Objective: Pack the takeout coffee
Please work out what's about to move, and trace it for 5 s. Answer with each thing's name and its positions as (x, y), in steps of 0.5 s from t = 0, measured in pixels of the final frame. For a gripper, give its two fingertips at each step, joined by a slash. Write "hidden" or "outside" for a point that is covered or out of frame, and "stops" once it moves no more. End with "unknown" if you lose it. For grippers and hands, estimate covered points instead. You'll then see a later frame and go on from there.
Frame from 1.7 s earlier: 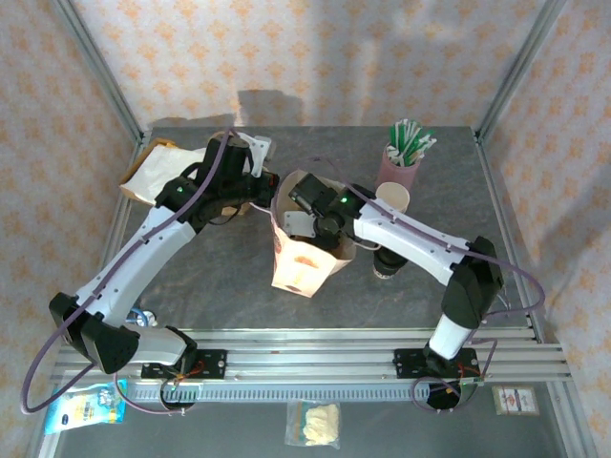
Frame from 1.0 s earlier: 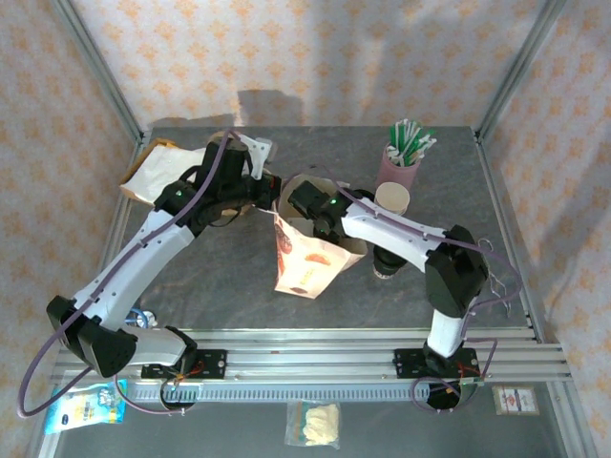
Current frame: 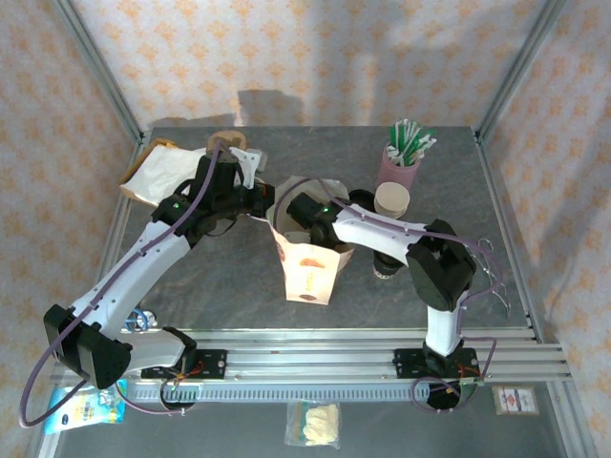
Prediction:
printed paper bag with handles: (310, 241) (310, 241) (309, 238) (308, 236) (304, 233) (297, 230) (289, 228) stops
robot's left gripper: (274, 192)/(274, 192) (273, 192)/(273, 192) (270, 191)/(271, 191) (267, 190)/(268, 190) (264, 189)/(265, 189) (262, 189)/(262, 189) (250, 168)/(268, 168) (235, 151)/(258, 150) (251, 156)/(274, 154) (288, 208)/(289, 207) (305, 191)/(305, 191)
robot's right gripper: (316, 267)/(317, 251) (316, 271)/(317, 238) (312, 258)/(314, 224) (309, 245)/(312, 209) (306, 232)/(311, 193) (295, 190)/(320, 153) (307, 146)/(349, 128) (317, 135)/(361, 127) (361, 121)/(381, 129) (373, 147)/(373, 147) (388, 161)/(388, 161)

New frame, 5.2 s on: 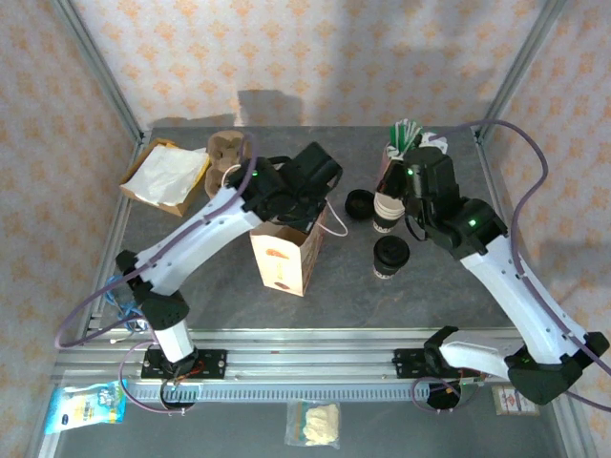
printed paper bag with handles: (288, 228) (293, 229) (287, 228) (290, 229) (291, 228) (296, 227) (294, 227) (295, 227) (299, 226) (303, 224) (305, 225)
robot's left gripper: (315, 206)/(315, 206) (304, 211)/(304, 211) (290, 198)/(290, 198) (305, 207)/(306, 207) (294, 221)/(294, 221) (296, 214)/(296, 214) (293, 215)/(294, 215) (301, 209)/(301, 209) (314, 212)/(314, 212) (305, 221)/(305, 221) (300, 205)/(300, 205)
robot's right gripper: (394, 165)/(394, 166) (403, 160)/(404, 160) (389, 165)/(389, 165) (373, 181)/(374, 181) (373, 182)/(373, 182) (372, 183)/(373, 183) (339, 203)/(358, 205) (338, 224)/(348, 226) (346, 222)/(347, 222) (355, 219)/(355, 219) (356, 218)/(356, 218)

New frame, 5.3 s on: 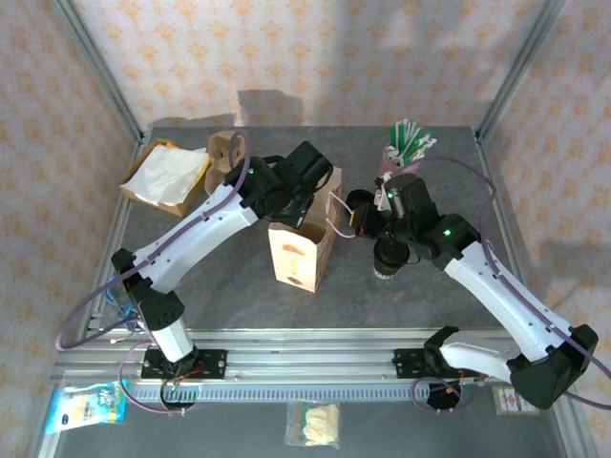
robot's left gripper: (301, 202)/(301, 202) (331, 206)/(331, 206) (330, 212)/(330, 212) (329, 185)/(329, 185) (324, 188)/(325, 187) (336, 200)/(336, 200) (333, 196)/(333, 195) (310, 197)/(310, 197) (304, 194)/(304, 194) (323, 182)/(323, 182) (338, 204)/(338, 204)
robot's right gripper: (354, 219)/(354, 219) (352, 217)/(352, 217) (351, 216)/(352, 216) (354, 214)/(354, 214) (357, 213)/(357, 213) stops

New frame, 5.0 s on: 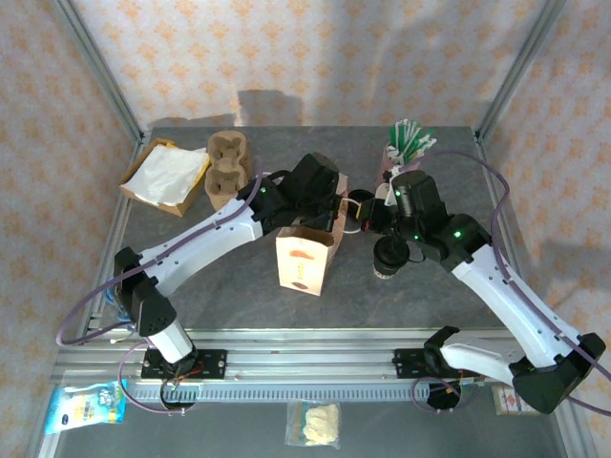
printed paper bag with handles: (309, 231) (307, 234) (308, 234) (308, 235) (305, 235) (298, 236) (296, 237) (295, 239) (293, 240) (295, 238) (298, 236)
robot's left gripper: (338, 204)/(339, 204) (328, 205)/(328, 204) (340, 188)/(340, 188) (341, 213)/(341, 212) (325, 208)/(325, 208) (309, 215)/(309, 215) (303, 222)/(303, 222) (307, 237)/(307, 236) (307, 250)/(307, 250) (309, 256)/(309, 256) (311, 254)/(312, 252)
robot's right gripper: (361, 210)/(361, 210) (360, 209)/(360, 209) (360, 209)/(360, 209) (360, 208)/(360, 208) (364, 207)/(364, 207) (372, 205)/(373, 205) stops

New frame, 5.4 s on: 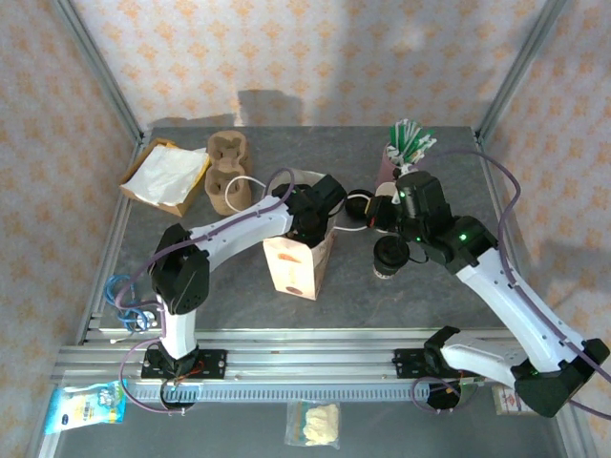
printed paper bag with handles: (301, 234) (307, 210) (292, 234) (322, 226) (321, 225) (320, 223) (309, 225) (294, 228) stops
robot's left gripper: (316, 243)/(320, 233) (319, 222)/(330, 201) (290, 237)/(307, 218) (289, 218)/(315, 195) (267, 193)/(300, 177) (272, 208)/(289, 205) (274, 195)/(274, 195) (263, 206)/(264, 206) (244, 188)/(277, 178) (235, 154)/(273, 151) (241, 160)/(278, 160)
robot's right gripper: (371, 205)/(372, 205) (366, 197)/(366, 197) (358, 191)/(358, 191) (357, 200)/(357, 201) (359, 202)/(359, 202) (360, 203)/(361, 203) (360, 205)/(361, 205) (356, 189)/(372, 194) (382, 207)/(408, 216) (377, 251)/(410, 258) (382, 253)/(410, 259)

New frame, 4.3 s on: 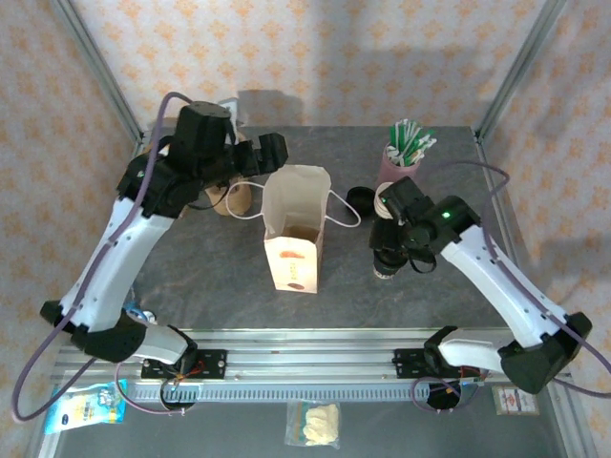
robot's left gripper: (240, 154)/(279, 146) (237, 160)/(275, 160) (242, 158)/(280, 158) (245, 159)/(282, 159) stops
robot's right gripper: (380, 241)/(413, 249) (385, 252)/(414, 259) (378, 245)/(407, 251) (376, 247)/(407, 252) (377, 253)/(406, 255) (378, 256)/(405, 258) (379, 254)/(405, 256) stops

